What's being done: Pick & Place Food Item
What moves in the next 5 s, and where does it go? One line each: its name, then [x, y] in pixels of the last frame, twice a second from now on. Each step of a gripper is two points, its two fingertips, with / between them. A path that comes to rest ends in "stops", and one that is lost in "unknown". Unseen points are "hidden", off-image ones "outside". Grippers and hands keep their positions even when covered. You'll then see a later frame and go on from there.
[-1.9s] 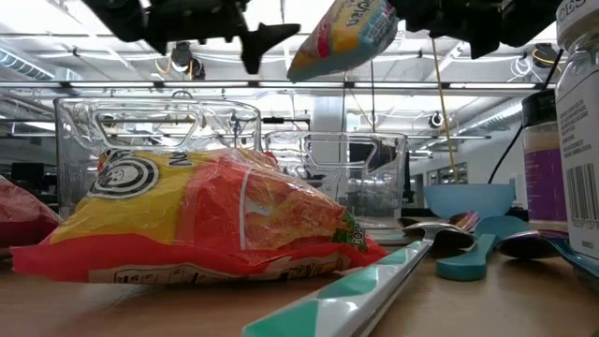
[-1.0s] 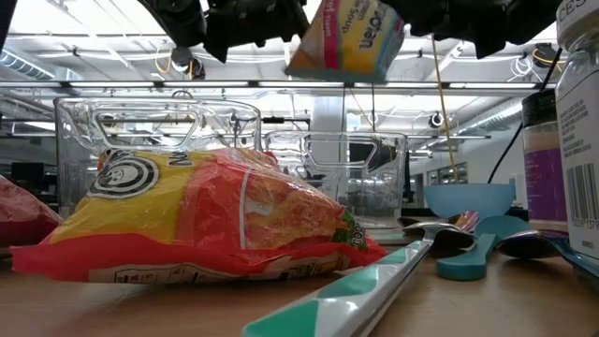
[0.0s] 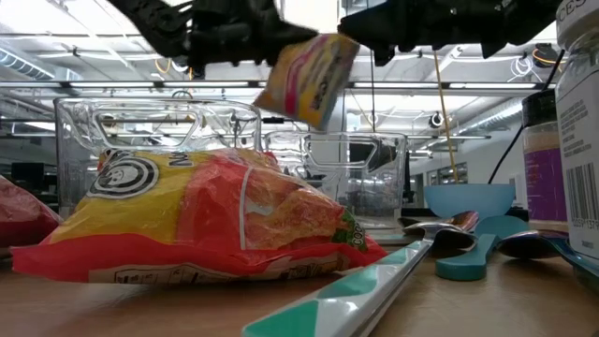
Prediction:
yellow snack pouch: [307, 81] [261, 125] [230, 162] hidden hidden hidden hidden hidden hidden hidden hidden
robot's left gripper: [314, 40]/[314, 39] [248, 104]/[248, 104] [230, 138]/[230, 138] [221, 145]/[222, 144] [207, 154]/[210, 154] [201, 153]/[214, 154] [211, 122]/[227, 121] [227, 41]/[229, 21] [129, 27]/outside outside outside
robot's right gripper: [342, 23]/[340, 28] [347, 18]/[341, 34] [346, 15]/[341, 29] [346, 16]/[341, 29] [346, 17]/[341, 30] [346, 17]/[341, 31] [346, 17]/[341, 31] [346, 16]/[340, 32] outside outside outside

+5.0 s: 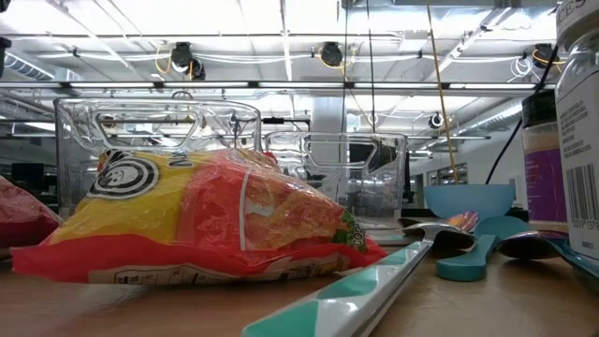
dark red snack bag: [11, 217] [14, 216] [16, 216] hidden hidden hidden [218, 108] [210, 141] [211, 142] [212, 143] hidden
robot's left gripper: outside outside outside outside outside outside [210, 57]/[210, 57] [210, 118]/[210, 118] [213, 97]/[213, 97] [204, 117]/[204, 117] [184, 153]/[185, 153]

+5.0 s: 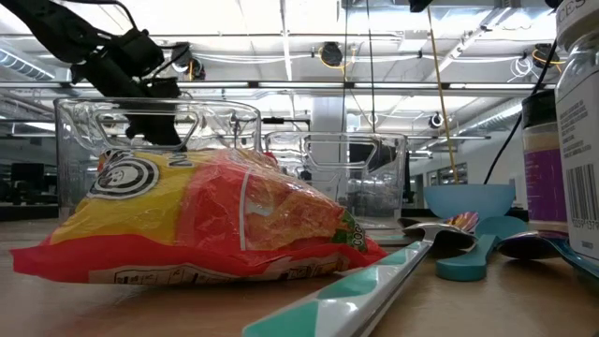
red and yellow ramen packet: [199, 219] [199, 219] [199, 219] [199, 219] [198, 219] [197, 218] [197, 218] [197, 218] [204, 217] [207, 216] [185, 154]
clear plastic bin: [157, 168] [157, 168] [157, 168] [157, 168] [183, 168] [203, 168] stops
clear plastic bin: [335, 181] [335, 181] [335, 181] [335, 181] [353, 181] [366, 182] stops
spoon with teal and white handle: [373, 281] [373, 281] [373, 281] [373, 281] [375, 281] [376, 281] [376, 281] [376, 281] [384, 282] [386, 282] [392, 283]
robot's left gripper: [184, 153]/[185, 153] [176, 152]/[187, 151] [196, 62]/[193, 24] [115, 16]/outside [78, 164]/outside [87, 179]/outside [89, 91]/outside [178, 125]/[72, 163] [195, 150]/[150, 173] [180, 159]/[166, 165] [190, 76]/[188, 77]

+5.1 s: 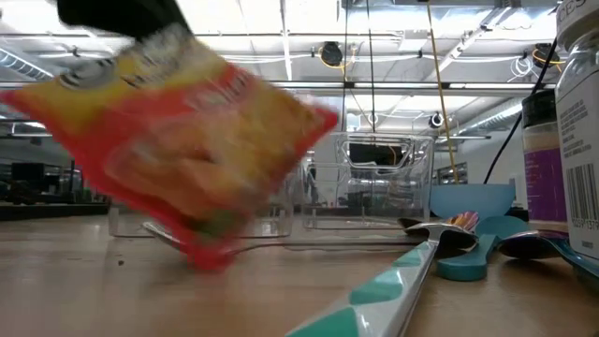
red and yellow ramen packet: [180, 139] [243, 2] [231, 66] [217, 153] [215, 172] stops
clear plastic bin: [203, 168] [203, 168] [203, 168] [203, 168] [203, 168] [203, 168] [203, 168] [203, 168] [203, 168] [182, 168] [169, 166]
clear plastic bin: [366, 182] [366, 182] [366, 182] [366, 182] [366, 182] [366, 182] [366, 182] [366, 182] [366, 182] [346, 181] [333, 180]
robot's left gripper: [194, 37]/[194, 38] outside [229, 40]/[229, 40] [226, 126]/[226, 126] [213, 150]/[213, 150] [218, 153]/[220, 153] [206, 131]/[218, 134] [212, 105]/[220, 91] [212, 100]/[220, 83] [213, 91]/[221, 74] [214, 90]/[221, 73]
robot's right gripper: outside outside outside outside outside outside outside [366, 40]/[370, 51] [418, 152]/[428, 154] [395, 179]/[405, 184] [376, 176]/[386, 183]

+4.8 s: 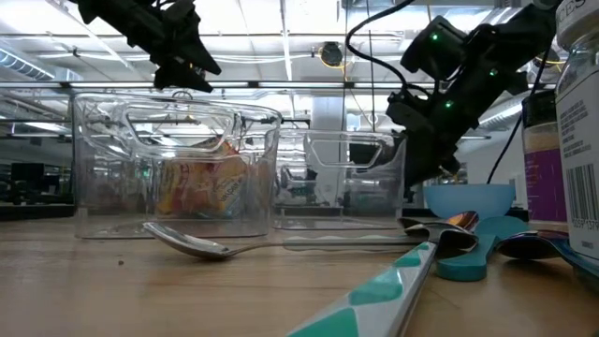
clear plastic bin: [175, 167] [159, 166] [149, 166] [149, 166] [149, 166] [149, 166] [148, 166] [136, 165] [109, 165] [104, 166] [110, 167]
clear plastic bin: [337, 181] [326, 180] [320, 180] stops
robot's left gripper: [213, 90]/[221, 74] [215, 83]/[219, 64] [141, 104]/[154, 89] [79, 151]/[104, 149] [96, 152]/[123, 154] [104, 139]/[130, 136] [112, 154]/[137, 150] [123, 159]/[130, 158] [138, 156]/[142, 155] stops
robot's right gripper: [384, 181]/[394, 187] [372, 172]/[381, 179] [374, 143]/[381, 152] [374, 129]/[380, 140] [371, 125]/[377, 136] [370, 123]/[376, 134] [369, 120]/[375, 132] [369, 119]/[375, 131] stops

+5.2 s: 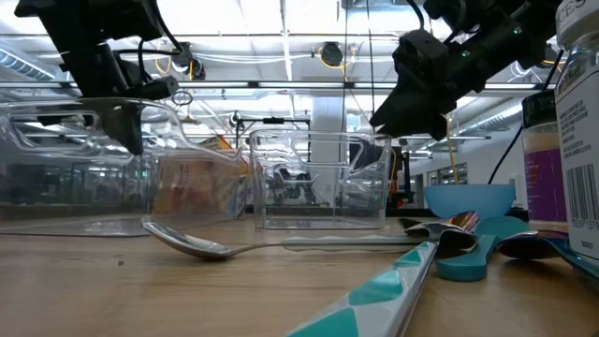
clear plastic bin: [320, 180] [320, 180] [320, 180] [317, 180] [303, 180] [297, 181] stops
robot's left gripper: [141, 153]/[144, 153] [139, 153]/[146, 152] [168, 137]/[175, 134] [190, 94]/[196, 88] [222, 41]/[224, 33] [218, 13]/[217, 4] outside [160, 23]/[159, 18] [148, 63]/[147, 58] [155, 92]/[154, 86] [156, 92]/[154, 88]
robot's right gripper: [372, 120]/[378, 133] [375, 123]/[380, 136] [394, 146]/[399, 155] [393, 153]/[399, 162] [368, 151]/[374, 161] [362, 118]/[366, 132] [381, 26]/[379, 43] [402, 4]/[397, 19] outside outside/[451, 8] [558, 76]/[555, 91]

